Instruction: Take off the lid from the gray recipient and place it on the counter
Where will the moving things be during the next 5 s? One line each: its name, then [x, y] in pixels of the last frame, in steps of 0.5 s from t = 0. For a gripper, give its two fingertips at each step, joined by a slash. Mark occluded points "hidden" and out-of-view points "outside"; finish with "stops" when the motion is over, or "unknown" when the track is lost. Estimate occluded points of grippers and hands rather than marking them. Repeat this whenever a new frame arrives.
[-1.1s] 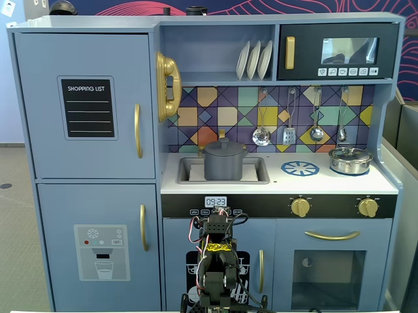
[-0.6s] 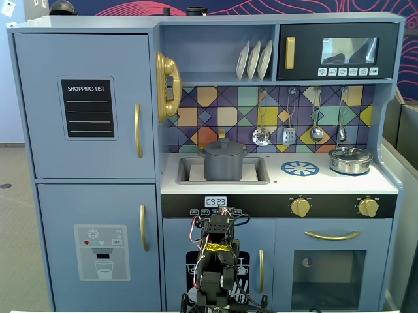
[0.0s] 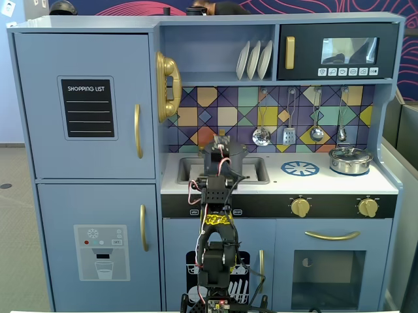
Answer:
gray pot lid: [223, 147] [223, 147] [223, 147] [223, 147] [226, 140] [228, 134] [250, 148] [272, 162] [295, 177] stops
black robot gripper: [218, 168]/[225, 168] [214, 149]/[231, 147] [219, 144]/[235, 143] [221, 143]/[230, 143] [222, 136]/[230, 136] [224, 129]/[231, 129] [246, 143]/[253, 144] [269, 156]/[275, 158] [291, 170]/[298, 173] [291, 170]/[302, 174] [270, 174]/[282, 178]

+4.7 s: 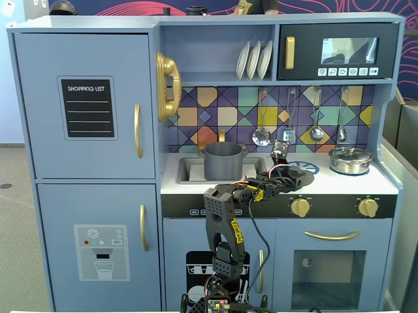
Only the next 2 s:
black robot gripper: [291, 170]/[304, 175] [255, 176]/[267, 180] [227, 197]/[235, 198] [216, 225]/[221, 225] [215, 231]/[219, 231]

